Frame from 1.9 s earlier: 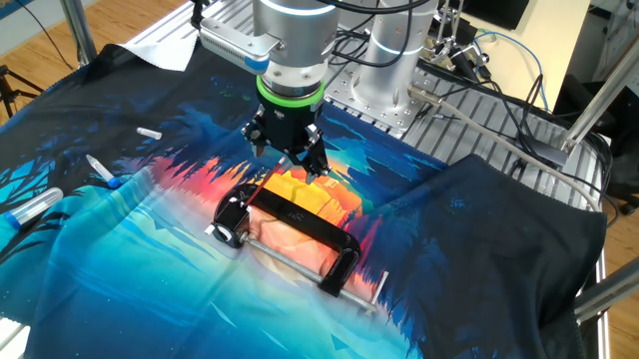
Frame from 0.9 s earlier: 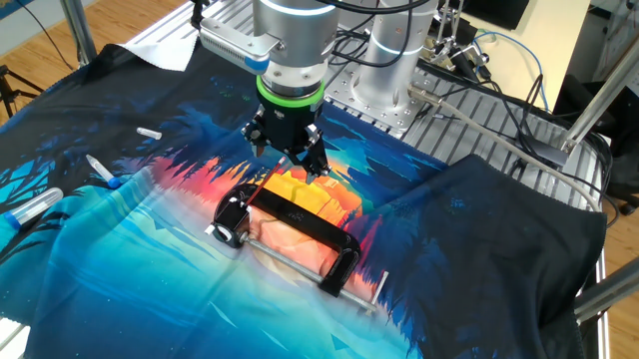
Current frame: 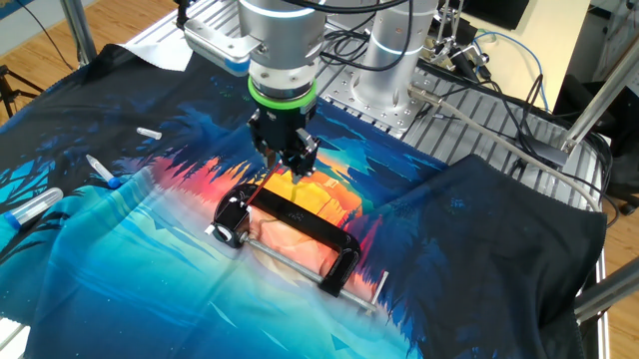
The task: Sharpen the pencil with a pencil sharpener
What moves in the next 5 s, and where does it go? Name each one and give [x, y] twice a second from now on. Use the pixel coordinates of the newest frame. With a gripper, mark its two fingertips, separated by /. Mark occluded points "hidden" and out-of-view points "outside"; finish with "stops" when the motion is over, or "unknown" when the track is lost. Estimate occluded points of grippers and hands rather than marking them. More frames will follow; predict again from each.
gripper: [297, 178]/[272, 163] [287, 173]/[282, 170] [281, 177]/[281, 177] [271, 189]/[270, 188] [260, 204]/[251, 198] [240, 214]/[231, 209] [240, 225]/[231, 220] [250, 244]/[250, 244] [251, 255]/[251, 255] stops

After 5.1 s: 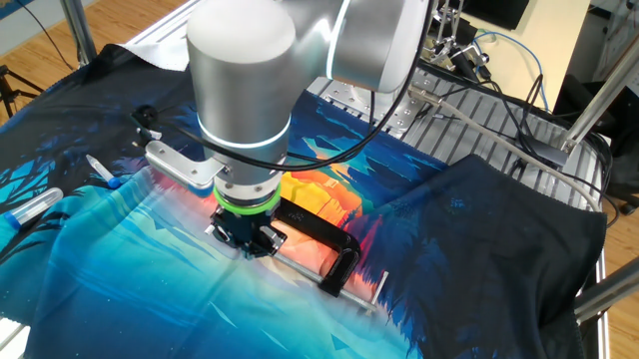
gripper: [251, 256]/[251, 256] [251, 256]/[251, 256] [251, 256]/[251, 256] [251, 261]/[251, 261] [255, 285]/[246, 279] [255, 290]/[246, 284] [251, 292]/[242, 286] [243, 291]/[243, 291] [223, 290]/[223, 290] [200, 280]/[200, 280] [191, 273]/[191, 273]

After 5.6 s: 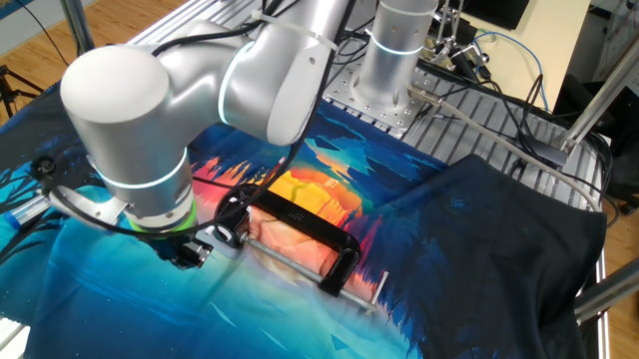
gripper: [186, 266]/[186, 266] [184, 262]/[184, 262] [184, 262]/[184, 262] [184, 262]/[184, 262] [178, 256]/[178, 256] [172, 251]/[172, 251] [175, 254]/[175, 254] [187, 262]/[187, 262] [214, 280]/[214, 280] [237, 288]/[237, 288] [231, 275]/[231, 275]

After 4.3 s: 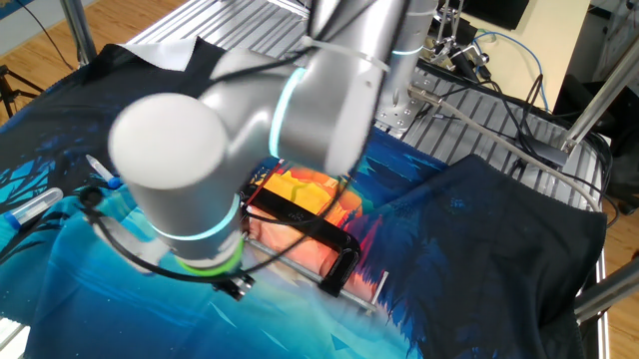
gripper: [231, 287]/[231, 287] [236, 283]/[236, 283] [229, 260]/[224, 257] [220, 236]/[211, 230] [210, 229]/[201, 223] [214, 233]/[205, 228] [214, 234]/[205, 228] [214, 233]/[205, 228] [214, 234]/[205, 229] stops

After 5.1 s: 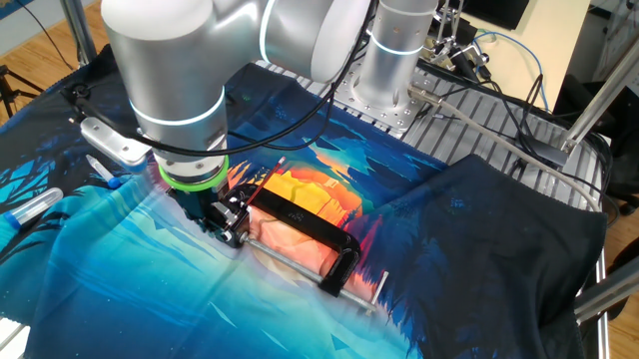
gripper: [213, 233]/[210, 230] [218, 234]/[215, 232] [224, 235]/[220, 232] [229, 241]/[225, 238] [231, 245]/[227, 243] [233, 250]/[230, 247] [233, 257]/[230, 255] [232, 260]/[228, 258] [228, 262]/[225, 260] stops

